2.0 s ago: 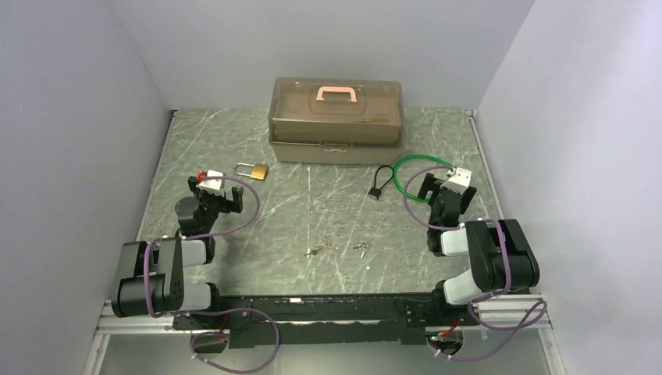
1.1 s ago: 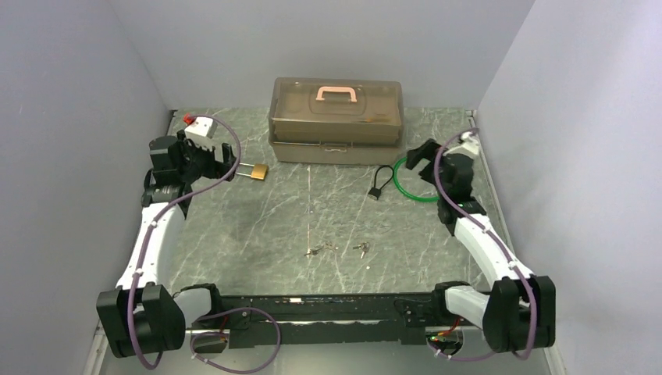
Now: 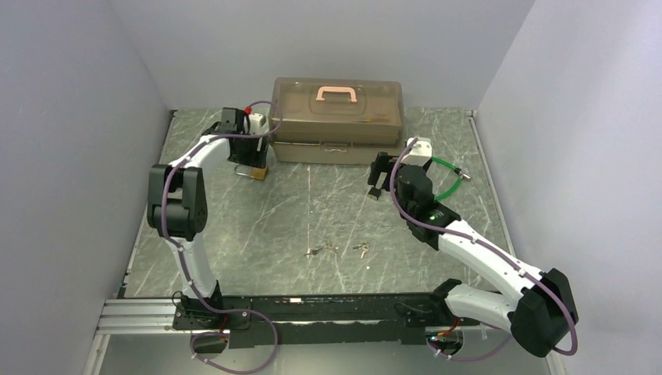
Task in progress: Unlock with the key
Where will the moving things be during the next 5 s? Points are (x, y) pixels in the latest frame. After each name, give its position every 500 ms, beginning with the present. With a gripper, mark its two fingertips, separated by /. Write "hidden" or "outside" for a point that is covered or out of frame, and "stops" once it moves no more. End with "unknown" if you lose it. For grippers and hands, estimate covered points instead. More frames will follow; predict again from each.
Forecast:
brass padlock: (251, 171) (251, 171) (255, 182) (261, 205) (262, 217) stops
small black cable lock: (381, 182) (381, 182) (381, 182) (381, 182) (381, 182) (371, 188) (358, 196) (344, 207) (338, 210) stops
green cable lock: (427, 178) (427, 178) (427, 178) (427, 178) (427, 178) (417, 188) (405, 201) (392, 208) (384, 210) stops
robot's left gripper: (246, 162)/(265, 167) (251, 171)/(269, 174) (255, 175)/(266, 177) (264, 206)/(273, 211) (262, 218)/(281, 229) (243, 175)/(265, 193) (227, 187)/(249, 207) (224, 195)/(246, 216) (225, 200)/(247, 221) (234, 202)/(253, 222) (233, 206)/(252, 226)
robot's right gripper: (374, 162)/(403, 165) (380, 159)/(409, 163) (390, 157)/(418, 163) (395, 160)/(421, 170) (388, 173)/(413, 181) (386, 178)/(401, 183) (358, 203)/(370, 205) (339, 214)/(352, 213) (322, 225)/(345, 217) (314, 245)/(333, 233) (312, 247)/(326, 237)

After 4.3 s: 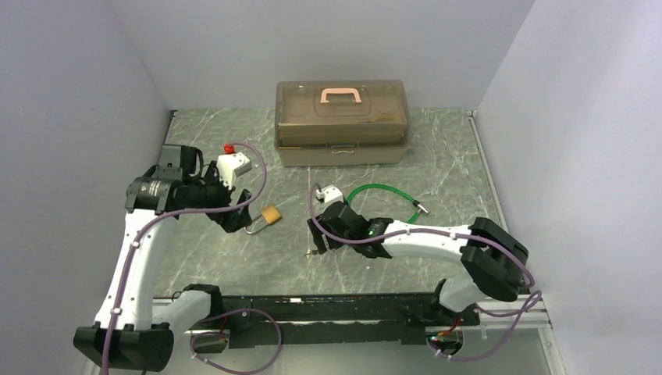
small dark-headed keys on a ring: (312, 252) (312, 252) (312, 252) (312, 252) (312, 252) (312, 252) (307, 251) (291, 239) (279, 231) (275, 229) (273, 232)
robot's left gripper: (231, 202)/(251, 222) (233, 204)/(252, 225) (233, 205)/(252, 227) (233, 205)/(251, 227) (232, 205)/(251, 227) (231, 205)/(250, 228) (229, 204)/(249, 226) (254, 214)/(267, 233) (272, 221)/(275, 238) (274, 232)/(274, 240) (273, 232)/(273, 232)
robot's right gripper: (315, 240)/(336, 229) (312, 250)/(328, 238) (315, 246)/(327, 237) (313, 246)/(325, 236) (310, 254)/(318, 246) (308, 249)/(311, 247) (307, 250)/(307, 249) (289, 232)/(289, 232) (278, 226)/(279, 226) (276, 221)/(276, 220) (274, 227)/(274, 227)

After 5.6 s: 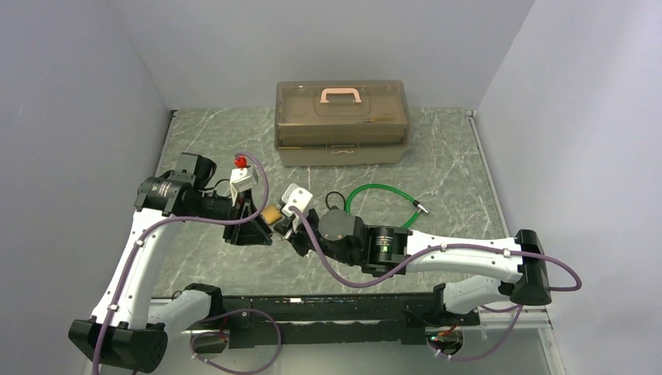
small dark-headed keys on a ring: (274, 234) (273, 232) hidden hidden (279, 243) (279, 241) (279, 241) (280, 240) (279, 240) (285, 238) (297, 235)
robot's left gripper: (272, 234)/(272, 242) (273, 233)/(273, 233) (260, 222)/(260, 222) (257, 228)/(257, 228) (265, 239)/(265, 239) (272, 239)/(272, 239) (273, 240)/(273, 240) (274, 239)/(274, 239) (276, 236)/(276, 236) (275, 237)/(275, 237) (275, 204)/(270, 245)
robot's right gripper: (275, 226)/(275, 226) (274, 225)/(274, 225) (284, 223)/(296, 203) (289, 213)/(301, 181) (286, 215)/(292, 186) (280, 234)/(281, 217) (278, 236)/(278, 228) (281, 235)/(282, 222) (277, 241)/(277, 233) (278, 234)/(278, 233) (303, 226)/(303, 225)

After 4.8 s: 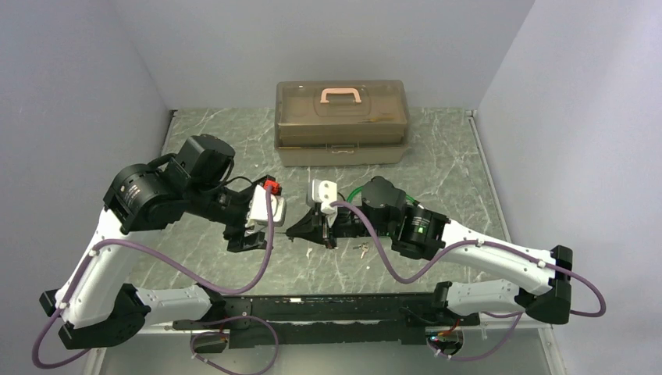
small black cable lock: (338, 210) (338, 210) (338, 210) (338, 210) (333, 212) (301, 220) (280, 225) stops
small dark-headed keys on a ring: (289, 236) (317, 232) (346, 228) (375, 224) (380, 221) (379, 223) (377, 224) (375, 223) (373, 220) (370, 216) (364, 211)
robot's left gripper: (279, 215)/(273, 248) (284, 196)/(281, 231) (323, 189)/(318, 214) (337, 204)/(331, 221) (333, 211)/(333, 213) (293, 228)/(293, 228) (278, 232)/(278, 243) (291, 214)/(289, 239) (301, 224)/(292, 247) (298, 223)/(291, 241) (301, 226)/(294, 241)
robot's right gripper: (286, 231)/(286, 231) (328, 232)/(329, 231) (369, 223)/(369, 223) (378, 217)/(378, 216) (384, 214)/(384, 213) (384, 214)/(384, 213) (379, 216)/(379, 215) (376, 215)/(376, 215) (377, 212)/(377, 211) (370, 207)/(370, 207) (364, 203)/(364, 202)

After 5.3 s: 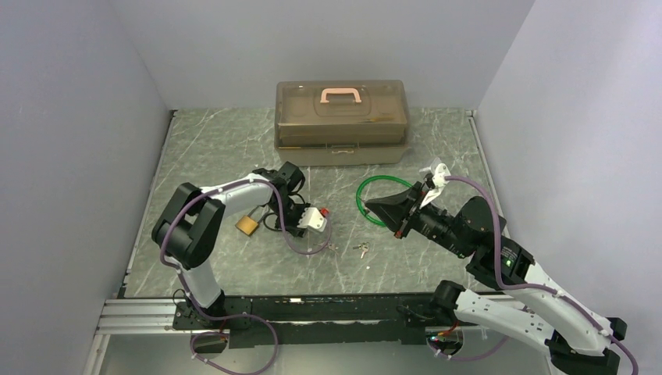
small black cable lock: (282, 223) (261, 218) (249, 215) (252, 212) (245, 191) (234, 186) (229, 185) (225, 182) stops
small dark-headed keys on a ring: (365, 209) (355, 207) (343, 210) (327, 220) (309, 213) (283, 216) (273, 209) (267, 206) (264, 204) (261, 203) (259, 201)
robot's left gripper: (298, 231)/(297, 234) (296, 178)/(293, 186) (264, 228)/(262, 238) (265, 226)/(263, 235) (265, 195)/(266, 204) (253, 191)/(254, 199) (250, 192)/(250, 201) (247, 188)/(247, 196) stops
robot's right gripper: (366, 201)/(366, 201) (364, 191)/(364, 191) (344, 205)/(344, 205) (330, 215)/(330, 215) (312, 207)/(312, 207) (281, 210)/(281, 210) (273, 202)/(273, 202) (268, 200)/(268, 200) (264, 201)/(264, 200) (262, 197)/(262, 197) (259, 196)/(260, 196)

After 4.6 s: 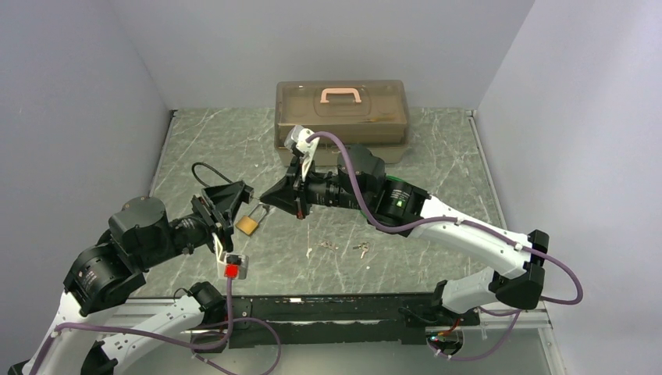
small black cable lock: (222, 181) (220, 179) (217, 177) (216, 174) (214, 174) (212, 176) (209, 174) (206, 176) (205, 175) (203, 173) (199, 174)
small dark-headed keys on a ring: (261, 202) (259, 200) (257, 197) (255, 194) (252, 195) (249, 198) (247, 196) (245, 197) (244, 197) (242, 196) (239, 197)
robot's left gripper: (245, 187)/(245, 195) (244, 186)/(243, 194) (243, 180)/(242, 188) (241, 177)/(240, 185) (240, 175)/(240, 184) (238, 181)/(237, 187) (233, 177)/(234, 185) (232, 179)/(233, 186) (231, 178)/(232, 185) stops
robot's right gripper: (261, 196)/(261, 196) (259, 196)/(259, 195) (257, 191)/(257, 191) (254, 189)/(254, 189) (252, 189)/(252, 189) (249, 193)/(249, 193) (245, 191)/(246, 190) (244, 193)/(244, 192) (243, 192)/(243, 191) (241, 191)/(241, 191) (237, 192)/(237, 191)

